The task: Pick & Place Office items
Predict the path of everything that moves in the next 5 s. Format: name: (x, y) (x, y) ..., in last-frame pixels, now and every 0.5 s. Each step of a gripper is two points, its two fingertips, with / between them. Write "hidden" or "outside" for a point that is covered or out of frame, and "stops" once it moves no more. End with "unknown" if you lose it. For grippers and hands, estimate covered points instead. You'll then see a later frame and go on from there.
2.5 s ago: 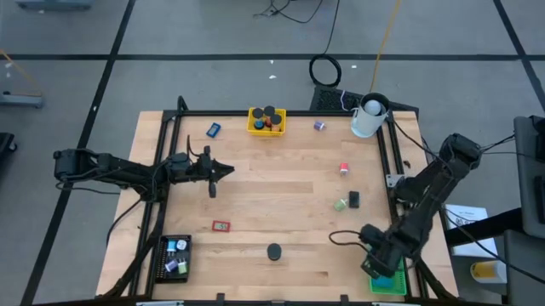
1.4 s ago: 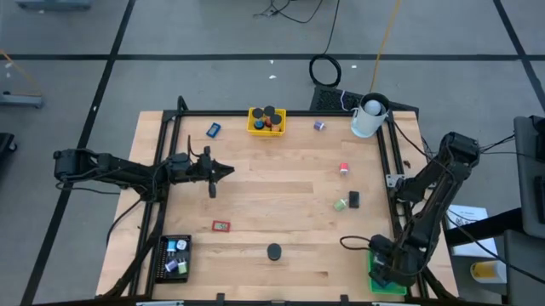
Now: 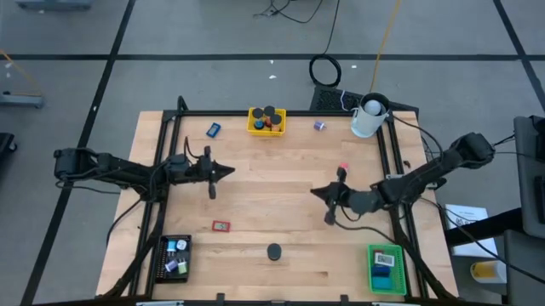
pink thread spool: (344, 168) hidden (344, 168) (344, 168) (344, 168) (342, 169) (337, 171) (318, 169) (306, 177) (297, 180) (292, 182)
robot's left gripper: (235, 170)/(235, 170) (235, 170)/(235, 172) (235, 170)/(235, 172) (235, 170)/(235, 172) (235, 170)/(235, 172) (235, 170)/(235, 172) (235, 176)/(235, 177) (248, 176)/(248, 178) (269, 167)/(270, 174) (279, 174)/(279, 180) (286, 178)/(288, 186)
robot's right gripper: (311, 191)/(311, 191) (321, 185)/(323, 183) (338, 175)/(347, 170) (340, 168)/(352, 165) (338, 170)/(347, 167) (339, 168)/(346, 166) (333, 171)/(338, 167) (312, 170)/(316, 164) (302, 179)/(305, 172) (291, 184)/(292, 177) (289, 186)/(291, 178)

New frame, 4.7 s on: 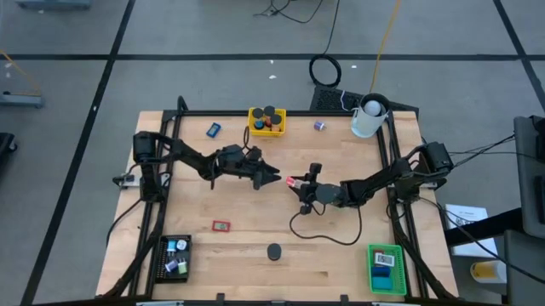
pink thread spool: (293, 182) (291, 183) (291, 183) (288, 187) (287, 187) (264, 198) (242, 210) (202, 233) hidden hidden hidden
robot's left gripper: (279, 172)/(280, 179) (287, 178)/(289, 186) (288, 179)/(289, 187) (290, 185)/(289, 195) (290, 187)/(289, 193) (287, 181)/(287, 187) (261, 196)/(261, 204) (206, 230)/(205, 238) (171, 250)/(172, 258) (165, 254)/(167, 263) (165, 252)/(167, 265)
robot's right gripper: (289, 184)/(291, 177) (288, 186)/(290, 178) (288, 186)/(290, 179) (286, 189)/(288, 182) (286, 189)/(287, 181) (290, 187)/(297, 173) (301, 184)/(307, 174) (303, 181)/(304, 179) stops

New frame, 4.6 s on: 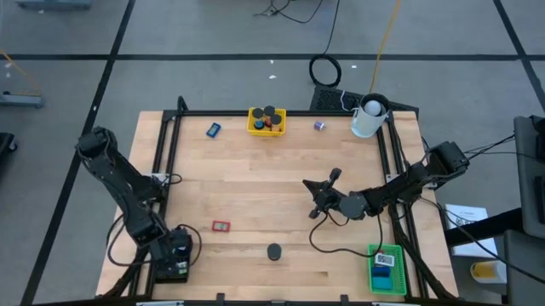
robot's left gripper: (166, 254)/(168, 263) (163, 251)/(165, 262) (169, 262)/(169, 262) (175, 255)/(175, 255) (217, 225)/(217, 226) (242, 217)/(242, 218) (247, 190)/(247, 191) (251, 185)/(251, 186) (252, 180)/(253, 181) (248, 184)/(248, 185) (247, 184)/(248, 185)
robot's right gripper: (304, 180)/(304, 180) (304, 180)/(304, 180) (304, 180)/(304, 180) (304, 180)/(304, 180) (304, 180)/(304, 180) (304, 180)/(304, 180) (304, 179)/(304, 179) (304, 179)/(304, 179) (304, 179)/(304, 179) (308, 177)/(308, 177) (324, 185)/(326, 182)

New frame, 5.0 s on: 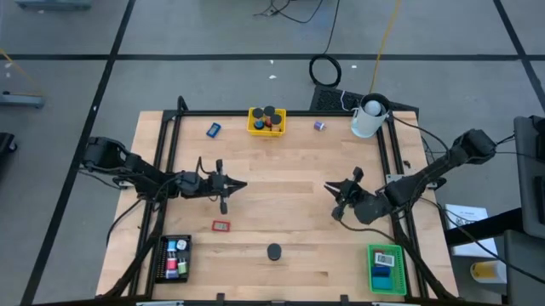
robot's right gripper: (324, 185)/(326, 182) (337, 191)/(337, 191) (357, 196)/(360, 195) (353, 199)/(363, 195) (351, 202)/(361, 197) (353, 203)/(361, 199) (356, 209)/(362, 204) (361, 223)/(368, 217) (372, 242)/(380, 237) (381, 260)/(389, 256) (383, 275)/(391, 271)

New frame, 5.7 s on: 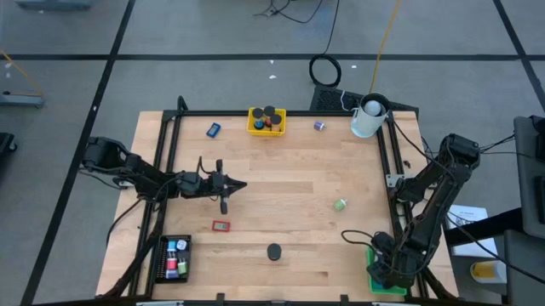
robot's right gripper: (384, 277)/(394, 270) (377, 265)/(378, 263) (339, 226)/(339, 226) (315, 187)/(315, 187) (314, 179)/(314, 178) (315, 189)/(317, 184) (334, 200)/(337, 188) (341, 206)/(343, 191) (339, 209)/(341, 193) (340, 212)/(341, 197) (339, 213)/(339, 202)

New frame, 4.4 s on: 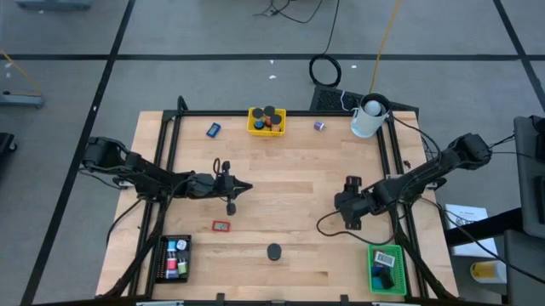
green thread spool: hidden hidden hidden hidden hidden (294, 184) (291, 183) (288, 182) (282, 180) (272, 179) (241, 196)
robot's left gripper: (253, 186)/(253, 187) (253, 186)/(253, 187) (252, 188)/(253, 189) (261, 181)/(262, 182) (282, 182)/(284, 188) (284, 176)/(289, 183) (284, 177)/(289, 184) (287, 178)/(291, 183) (286, 178)/(289, 183) (277, 176)/(279, 182) (237, 197)/(239, 205)
robot's right gripper: (340, 212)/(341, 197) (339, 213)/(339, 202) (337, 211)/(338, 204) (315, 194)/(317, 187) (297, 188)/(299, 181) (290, 187)/(291, 180) (287, 185)/(289, 178) (286, 185)/(287, 178) (285, 186)/(288, 176) (296, 189)/(302, 176) (305, 188)/(306, 186)

